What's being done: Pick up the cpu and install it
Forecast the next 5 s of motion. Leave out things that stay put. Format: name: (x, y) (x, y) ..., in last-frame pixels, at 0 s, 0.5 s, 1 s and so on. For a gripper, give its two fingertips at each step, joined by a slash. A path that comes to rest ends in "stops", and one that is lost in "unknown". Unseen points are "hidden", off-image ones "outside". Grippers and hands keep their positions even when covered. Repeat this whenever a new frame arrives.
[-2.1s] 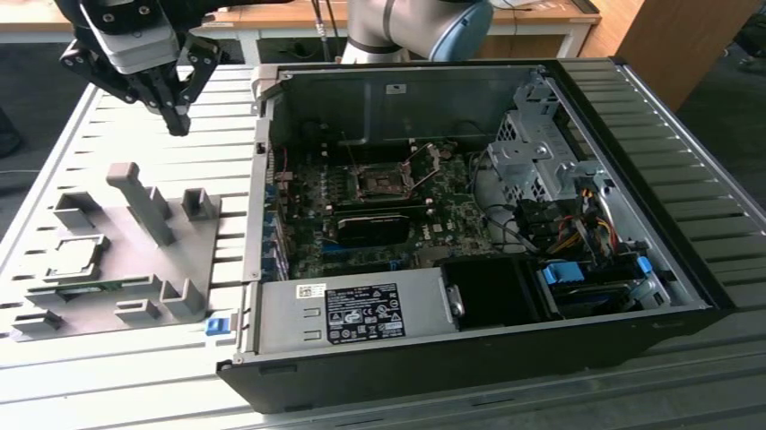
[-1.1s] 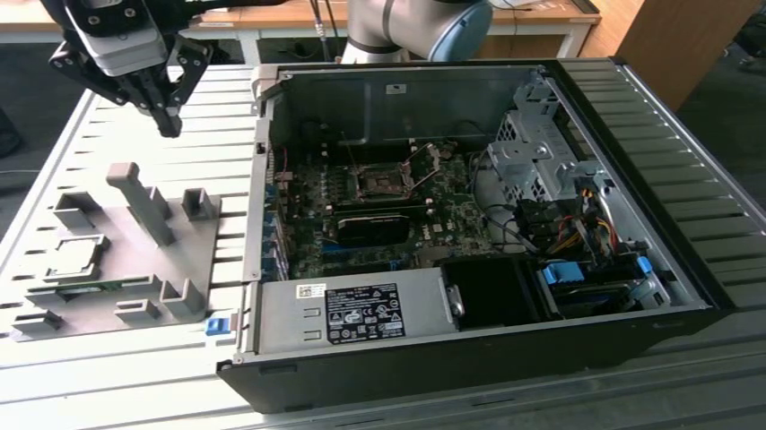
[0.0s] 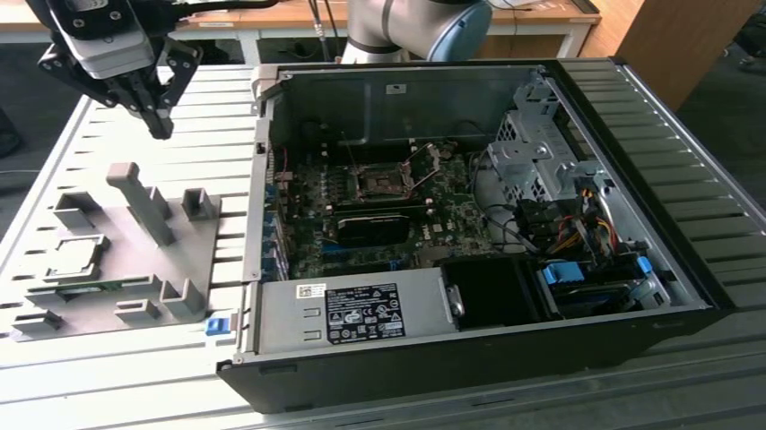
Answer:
gripper: (169, 151)/(169, 151) (166, 152)/(165, 152) (162, 153)/(162, 153) (159, 153)/(159, 153) (156, 154)/(155, 154) (153, 155)/(152, 155) (149, 156)/(149, 156) (145, 156)/(145, 156) (142, 157)/(141, 157) (138, 158)/(138, 158) (134, 159)/(134, 159)

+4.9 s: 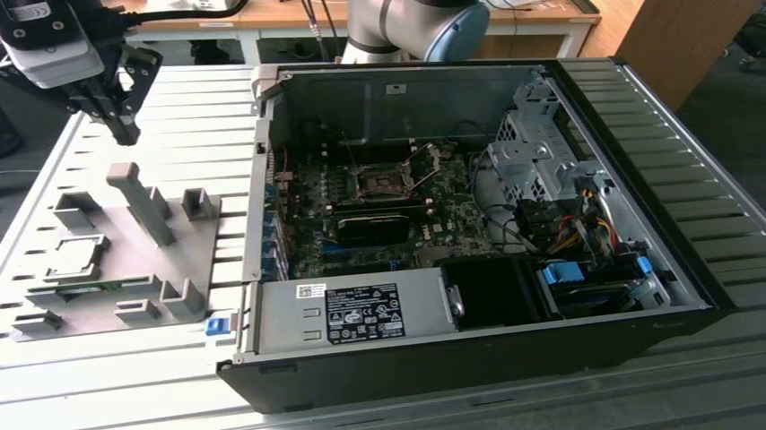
gripper: (135, 158)/(135, 158) (129, 159)/(128, 159) (121, 160)/(120, 160) (114, 161)/(113, 161) (105, 162)/(104, 162) (88, 164)/(88, 164) (68, 167)/(67, 167) (49, 169)/(48, 169) (32, 172)/(31, 172) (9, 175)/(8, 175) outside

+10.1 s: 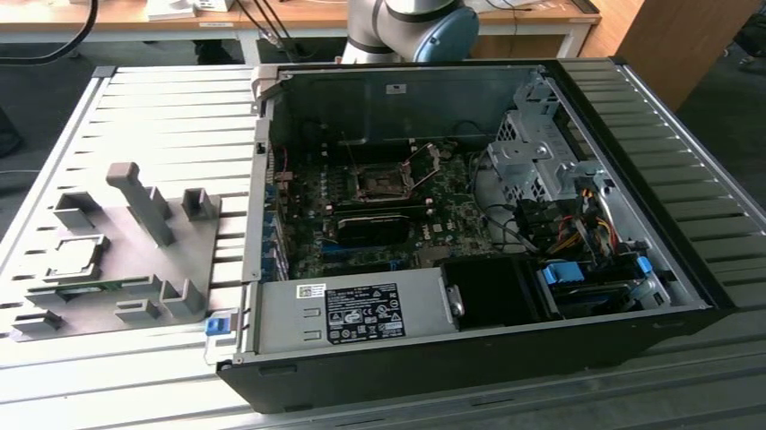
gripper: outside outside outside outside outside outside (10, 207)/outside (24, 211)/outside (34, 215)/outside (42, 218)/outside (48, 222)/outside

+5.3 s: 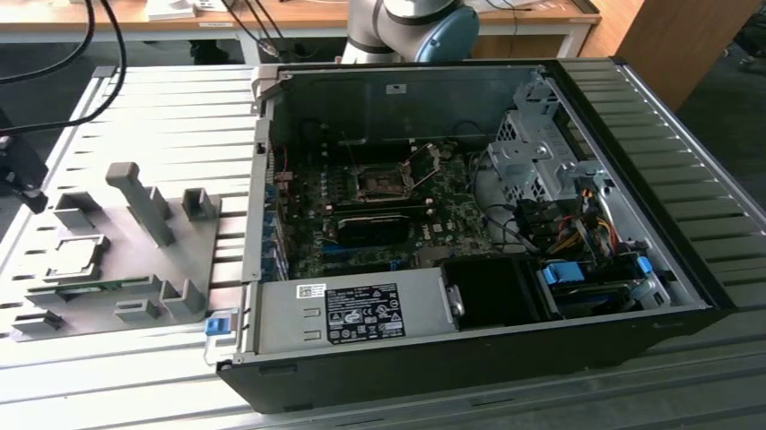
gripper: (51, 225)/outside (56, 230)/outside (62, 234)/(3, 238) (66, 238)/(9, 243) (70, 242)/(13, 248) (72, 245)/(15, 251) (75, 247)/(19, 254) (82, 249)/(26, 256) (84, 254)/(28, 261) (89, 258)/(33, 265) (93, 260)/(38, 268)

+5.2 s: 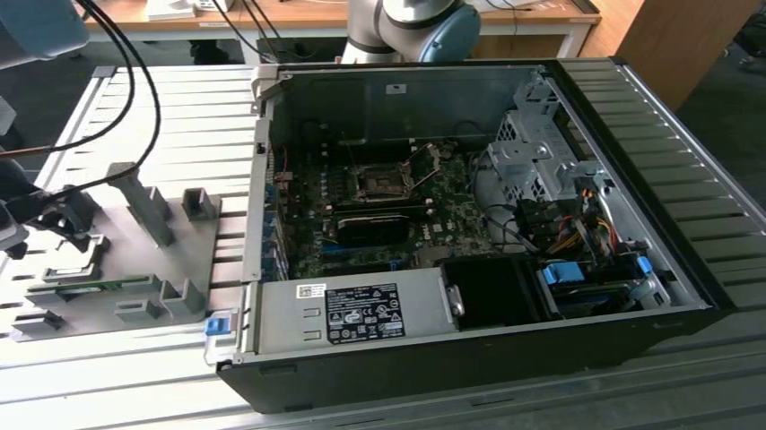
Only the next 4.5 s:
gripper: (94, 260)/(39, 268) (97, 261)/(43, 269) (100, 264)/(46, 270) (104, 266)/(52, 272) (107, 267)/(58, 273) (108, 268)/(62, 273) stops

